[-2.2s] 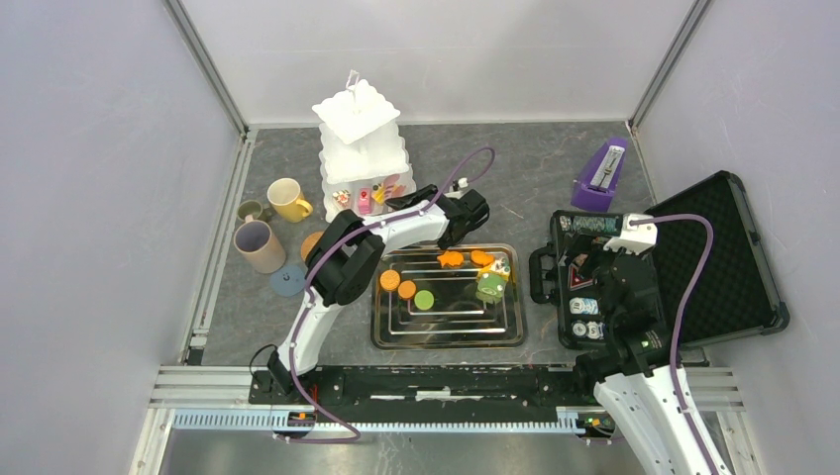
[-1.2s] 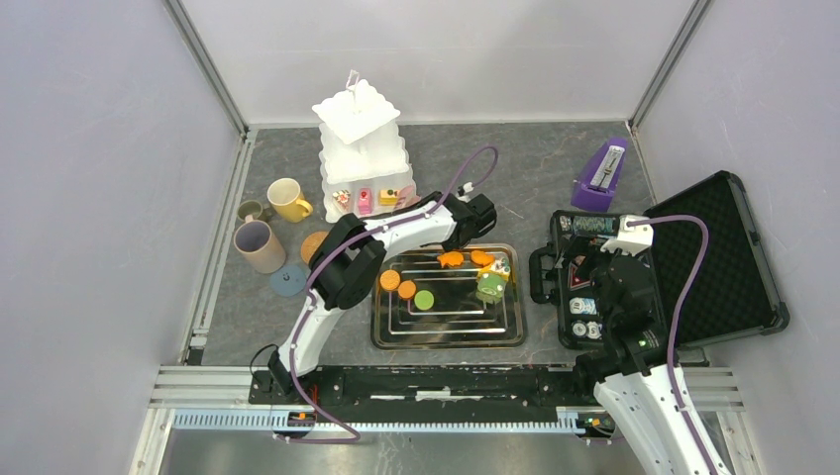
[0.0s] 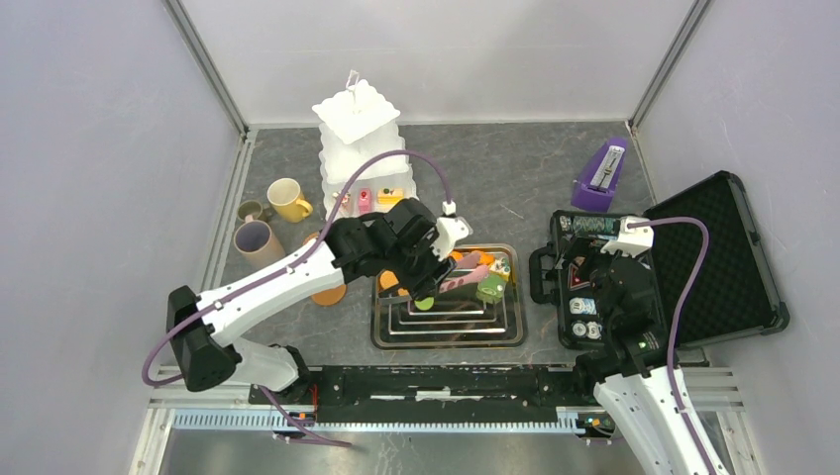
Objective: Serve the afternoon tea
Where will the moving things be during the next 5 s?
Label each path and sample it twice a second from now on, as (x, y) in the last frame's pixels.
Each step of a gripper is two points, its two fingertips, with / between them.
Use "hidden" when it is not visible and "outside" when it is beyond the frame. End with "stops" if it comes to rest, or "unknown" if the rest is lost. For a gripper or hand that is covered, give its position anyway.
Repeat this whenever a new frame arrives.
pink-tipped tongs: (444, 279) (452, 288) (455, 285) (458, 288) (461, 293) (462, 297) (462, 300) (454, 294) (378, 236) (326, 209) (336, 192)
robot's left gripper: (426, 274)/(437, 292) (438, 282)/(446, 301) (441, 268)/(450, 291) (445, 275)/(453, 298) (446, 279)/(453, 299) (447, 283)/(454, 308) (448, 290)/(454, 312) (442, 281)/(449, 299) (385, 228)/(402, 239) (312, 202)/(333, 205) (325, 189)/(343, 192)

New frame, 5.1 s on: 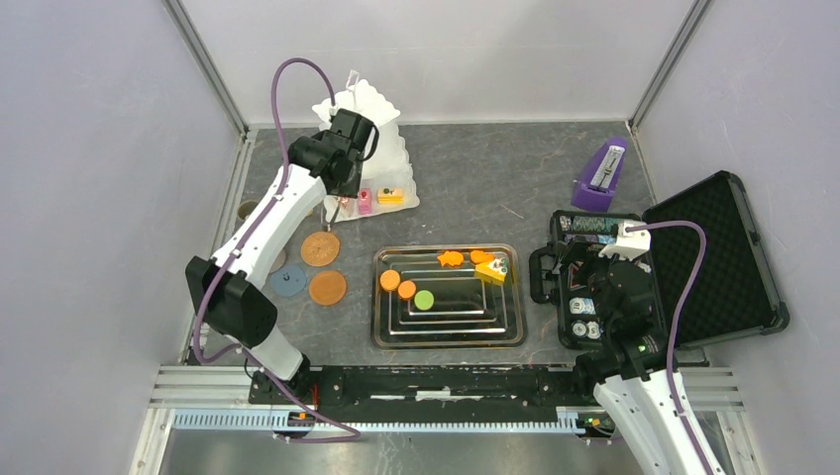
pink-tipped tongs: (337, 190) (341, 188) (338, 190) (346, 213) (418, 267) (448, 276) (458, 276) (461, 277) (463, 281) (463, 282) (444, 259)
robot's left gripper: (325, 188)/(344, 191) (327, 187)/(346, 189) (325, 186)/(349, 190) (315, 203)/(340, 206) (417, 263)/(435, 278) (444, 262)/(453, 284) (445, 265)/(454, 287) (449, 268)/(456, 286) (450, 270)/(457, 287) (450, 273)/(456, 288) (444, 255)/(451, 267)

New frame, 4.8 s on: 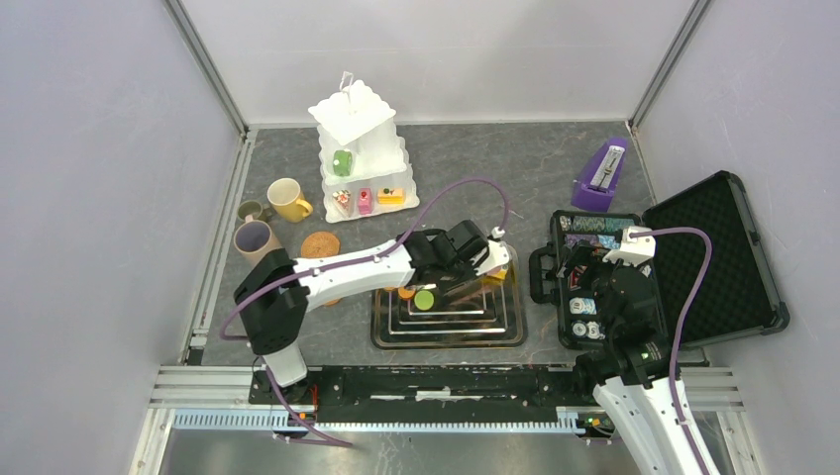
pink-tipped tongs: (463, 282) (406, 213) (391, 198) (387, 188) (386, 186) (381, 212) (399, 248) (414, 274) (422, 278) stops
yellow cake wedge: (494, 269) hidden hidden hidden hidden hidden hidden (383, 156) stops
robot's left gripper: (450, 270)/(454, 281) (409, 204)/(422, 209) (379, 192)/(392, 195) (372, 184)/(386, 186) (369, 184)/(391, 188) (367, 206)/(390, 211) (398, 273)/(414, 289) (404, 264)/(418, 282) (413, 270)/(424, 287) stops

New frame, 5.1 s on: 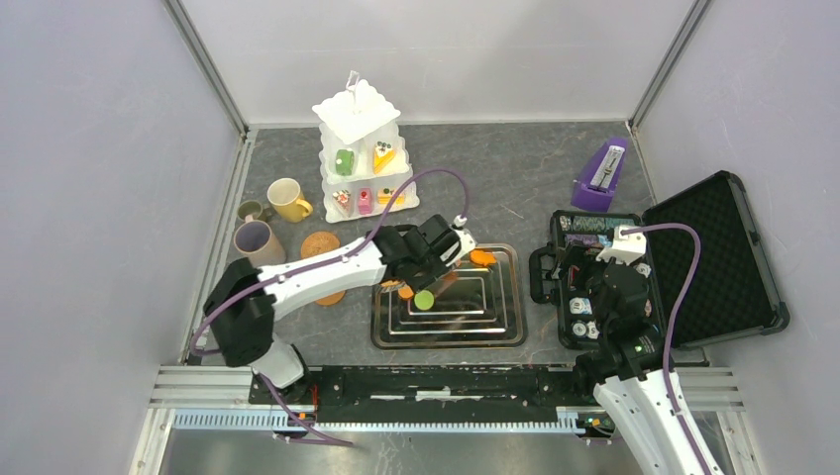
pink-tipped tongs: (423, 276) (396, 244) (386, 234) (383, 215) (380, 214) (378, 218) (393, 232) (411, 245) (425, 251) (425, 236) (428, 231)
robot's left gripper: (412, 265)/(422, 280) (397, 207)/(406, 214) (385, 228)/(410, 249) (381, 222)/(402, 236) (372, 222)/(390, 236) (375, 229)/(382, 234) (387, 233)/(387, 233) (412, 244)/(412, 244) (488, 221)/(488, 221) (453, 222)/(453, 222) (450, 220)/(452, 222)
robot's right gripper: (560, 248)/(600, 255) (560, 248)/(600, 254) (561, 248)/(601, 254) (560, 248)/(600, 254) (562, 248)/(602, 254) (561, 248)/(601, 254) (562, 249)/(602, 255) (559, 252)/(598, 257) (546, 257)/(585, 259) stops

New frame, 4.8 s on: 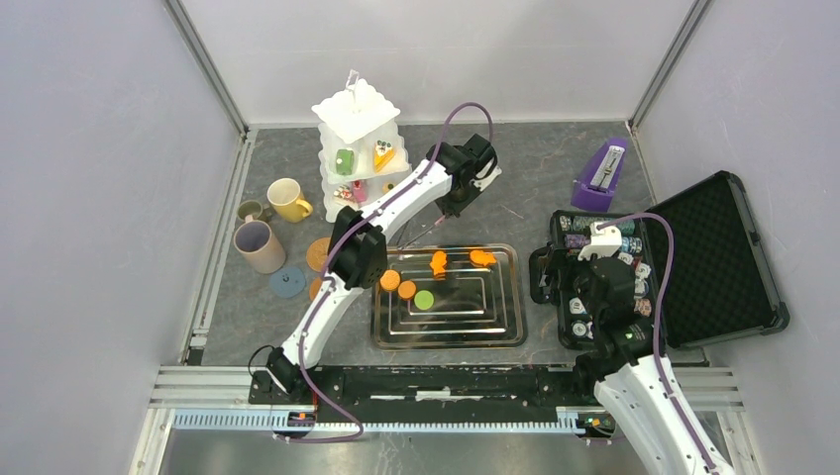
pink-tipped tongs: (425, 230) (433, 234) (436, 232) (437, 231) (437, 231) (436, 231) (433, 232) (424, 232) (414, 248) (414, 270) (419, 278)
robot's left gripper: (448, 215)/(449, 217) (446, 214)/(459, 224) (420, 195)/(450, 213) (413, 213)/(443, 226) (414, 216)/(444, 229) (416, 222)/(444, 235) (421, 223)/(444, 234) (418, 220)/(437, 228) (394, 261)/(416, 267) (406, 280)/(429, 284) (412, 282)/(436, 285)

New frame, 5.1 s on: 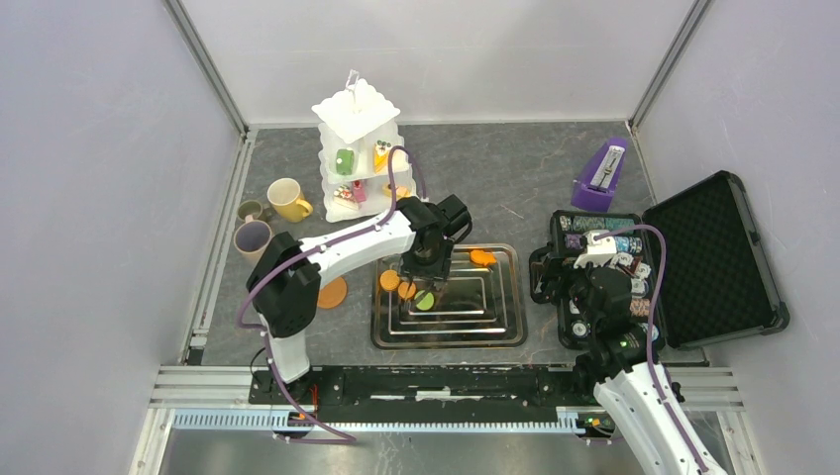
pink-tipped tongs: (420, 279) (420, 281) (388, 188) (329, 146) (330, 131) (338, 135) (355, 154) (408, 233) (443, 275) (450, 273) (456, 272)
orange fish-shaped pastry: hidden hidden (395, 129) (331, 107) (334, 98) (337, 98) (341, 103) stops
robot's left gripper: (413, 283)/(436, 287) (416, 282)/(429, 285) (408, 205)/(424, 206) (319, 153)/(334, 149) (330, 135)/(343, 130) (323, 135)/(343, 128) (293, 127)/(314, 121) (412, 259)/(425, 275) (434, 256)/(442, 277) (439, 253)/(446, 275) (437, 260)/(441, 275)

